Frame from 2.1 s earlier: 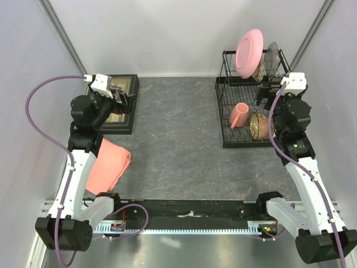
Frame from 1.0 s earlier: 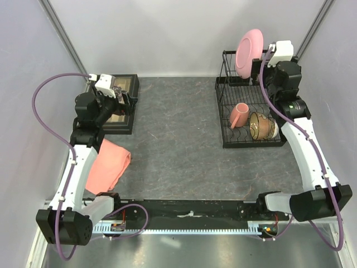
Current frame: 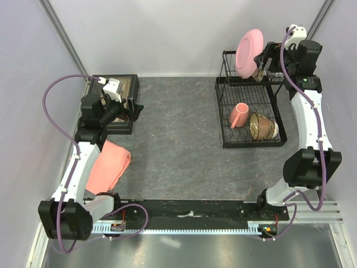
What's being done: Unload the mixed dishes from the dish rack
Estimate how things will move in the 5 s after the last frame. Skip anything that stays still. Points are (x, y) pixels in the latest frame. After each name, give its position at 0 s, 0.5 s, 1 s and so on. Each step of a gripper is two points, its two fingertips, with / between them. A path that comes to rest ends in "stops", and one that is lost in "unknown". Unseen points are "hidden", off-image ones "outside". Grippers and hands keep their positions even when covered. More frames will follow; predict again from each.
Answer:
pink plate: (249, 54) (251, 54) (249, 54) (248, 53) (253, 47) (252, 44) (235, 56) (206, 84) (202, 104) (192, 108) (189, 112)
robot's left gripper: (126, 100)/(142, 105) (127, 100)/(142, 106) (127, 100)/(143, 106) (127, 101)/(143, 107) (127, 101)/(143, 107) (127, 101)/(143, 107) (124, 89)/(141, 95) (137, 84)/(152, 92) (149, 87)/(163, 96) (157, 86)/(170, 96) (163, 92)/(174, 101)
robot's right gripper: (256, 58)/(272, 58) (253, 54)/(264, 53) (251, 54)/(258, 53) (251, 54)/(252, 54) (252, 50)/(253, 50) (254, 44)/(255, 44) (237, 47)/(238, 47) (202, 96)/(203, 95) (195, 121)/(196, 120) (187, 128)/(188, 127) (184, 131)/(184, 130)

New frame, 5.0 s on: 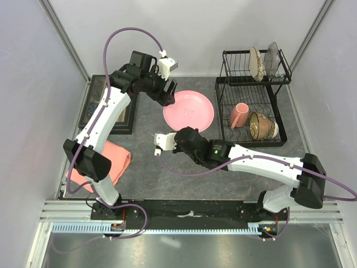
pink plate: (189, 112) (189, 111) (190, 112) (180, 111) (177, 108) (178, 103) (180, 98) stops
robot's left gripper: (163, 92)/(174, 101) (166, 100)/(172, 104) (173, 101)/(173, 101) (167, 99)/(167, 99) (162, 99)/(162, 99) (161, 100)/(161, 100) (165, 93)/(165, 93) (163, 94)/(163, 94) (163, 95)/(163, 95) (161, 96)/(165, 96) (157, 97)/(168, 95)
robot's right gripper: (184, 131)/(184, 130) (184, 130)/(185, 129) (182, 132)/(183, 128) (186, 138)/(188, 123) (194, 131)/(200, 115) (202, 124)/(212, 108) (205, 124)/(214, 109) (207, 123)/(218, 107) (210, 120)/(221, 105) (213, 117)/(226, 102) (225, 102)/(241, 90)

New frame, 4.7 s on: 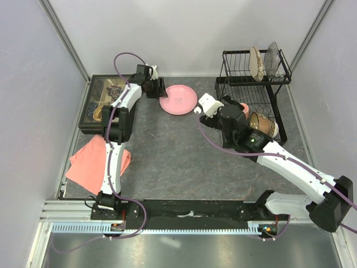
robot's left gripper: (159, 97)/(167, 96) (155, 90)/(167, 89) (149, 88)/(162, 90) (146, 92)/(159, 95) (146, 92)/(159, 95) (146, 94)/(159, 97) stops
robot's right gripper: (215, 113)/(229, 99) (234, 87)/(254, 78) (247, 65)/(268, 60) (252, 63)/(270, 60) (251, 64)/(264, 62) (253, 64)/(260, 63) (256, 63)/(259, 63) (256, 63)/(259, 63) (256, 63)/(259, 63) (255, 61)/(259, 61) (256, 59)/(261, 58)

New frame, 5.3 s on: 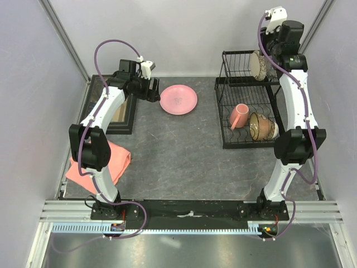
robot's right gripper: (260, 44)/(265, 42) (255, 53)/(265, 49) (256, 64)/(267, 61) (257, 69)/(265, 67) (259, 68)/(263, 67) (259, 68)/(263, 67) (258, 67)/(262, 66) stops

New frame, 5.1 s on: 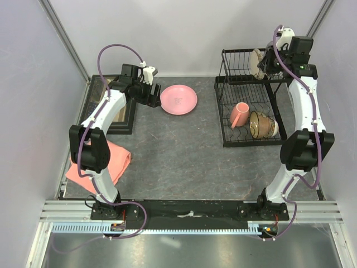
small speckled beige plate: (258, 64) (262, 57) (267, 55) (259, 56) (240, 55) hidden (202, 94) (192, 99) (187, 103) (185, 105) (185, 106)
robot's left gripper: (148, 100)/(161, 104) (149, 100)/(161, 105) (149, 100)/(161, 105) (149, 100)/(161, 105) (149, 96)/(162, 101) (152, 88)/(164, 93) (161, 89)/(171, 91) (165, 92)/(174, 92) (169, 94)/(177, 94) (177, 97)/(177, 97) (178, 97)/(178, 97)
robot's right gripper: (260, 64)/(262, 64) (265, 53)/(266, 53) (266, 52)/(267, 52) (258, 54)/(259, 54) (237, 56)/(238, 56) (208, 88)/(209, 87) (197, 106)/(198, 105) (186, 114)/(186, 113) (181, 116)/(182, 115) (180, 118)/(180, 117) (179, 122)/(181, 118)

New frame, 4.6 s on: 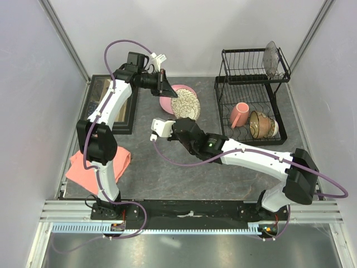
small speckled beige plate: (185, 105) (186, 107) (182, 107) (178, 106) (176, 104) (177, 101) (176, 97) (177, 96) (178, 97) stops
robot's left gripper: (177, 96)/(177, 96) (179, 97)/(179, 97) (174, 96)/(174, 96) (170, 96)/(170, 96) (168, 93)/(168, 93) (168, 90)/(168, 90) (167, 90)/(167, 90) (167, 90)/(167, 90) (168, 90)/(168, 90) (169, 91)/(170, 90) (168, 93)/(171, 89)
robot's right gripper: (180, 119)/(180, 118) (180, 124)/(181, 119) (179, 128)/(182, 119) (179, 135)/(182, 124) (180, 139)/(184, 126) (183, 137)/(187, 123) (189, 130)/(195, 116) (195, 128)/(201, 114) (195, 129)/(201, 116) (196, 128)/(202, 115) (201, 122)/(209, 109)

